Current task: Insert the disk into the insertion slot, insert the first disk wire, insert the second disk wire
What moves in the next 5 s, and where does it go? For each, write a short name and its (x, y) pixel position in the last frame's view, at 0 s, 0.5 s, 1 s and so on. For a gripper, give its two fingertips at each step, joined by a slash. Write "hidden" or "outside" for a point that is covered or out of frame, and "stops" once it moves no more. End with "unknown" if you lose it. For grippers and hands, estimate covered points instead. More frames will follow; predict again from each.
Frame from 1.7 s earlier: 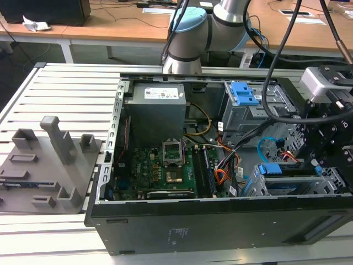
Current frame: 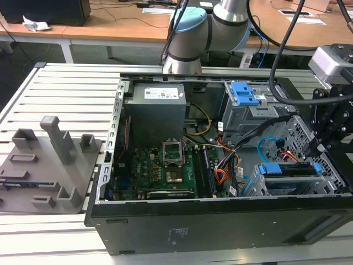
gripper: (310, 152)/(310, 152) (303, 152)/(304, 152) (294, 152)/(294, 152) (293, 152)/(293, 152) (293, 152)/(293, 152) (292, 150)/(294, 154) (289, 145)/(296, 158) (289, 142)/(295, 154) (286, 134)/(292, 145) (277, 135)/(283, 147) (276, 136)/(283, 147)

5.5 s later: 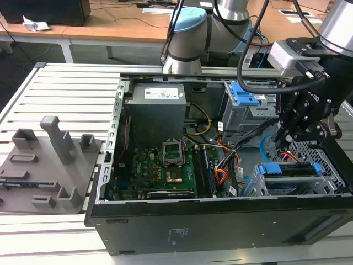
blue SATA cable: (268, 144) (268, 144) (268, 145) (270, 148) (271, 149) (272, 150) (272, 150) (273, 151) (275, 151) stops
gripper: (277, 138)/(282, 146) (279, 141)/(280, 143) (280, 143)/(281, 146) (282, 148)/(284, 151) (285, 150)/(287, 153) (287, 151)/(288, 154) (287, 153)/(289, 156) (289, 155)/(291, 158) (291, 158)/(292, 161) stops

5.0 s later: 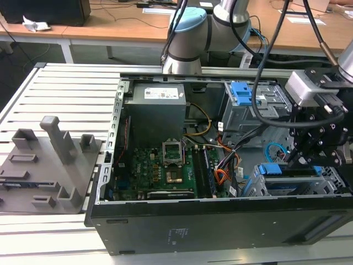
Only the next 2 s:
gripper: (292, 160)/(293, 163) (292, 161)/(293, 164) (291, 161)/(294, 165) (292, 158)/(296, 164) (299, 152)/(301, 154)

